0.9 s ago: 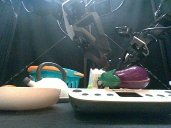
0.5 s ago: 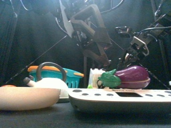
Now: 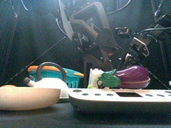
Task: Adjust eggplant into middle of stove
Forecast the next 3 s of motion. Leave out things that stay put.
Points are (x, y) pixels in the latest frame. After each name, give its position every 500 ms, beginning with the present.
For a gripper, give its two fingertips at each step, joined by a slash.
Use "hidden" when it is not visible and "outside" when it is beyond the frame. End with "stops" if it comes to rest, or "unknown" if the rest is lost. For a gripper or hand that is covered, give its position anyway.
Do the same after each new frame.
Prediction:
purple toy eggplant: (126, 78) (126, 78) (126, 78) (125, 79) (119, 79) (112, 80) (108, 81)
left gripper: (116, 53)/(112, 72) (125, 66)/(116, 78) (131, 77)/(119, 82) (131, 79)/(119, 83) (123, 81)/(114, 83) (114, 82)/(107, 84) (111, 83)/(105, 85)

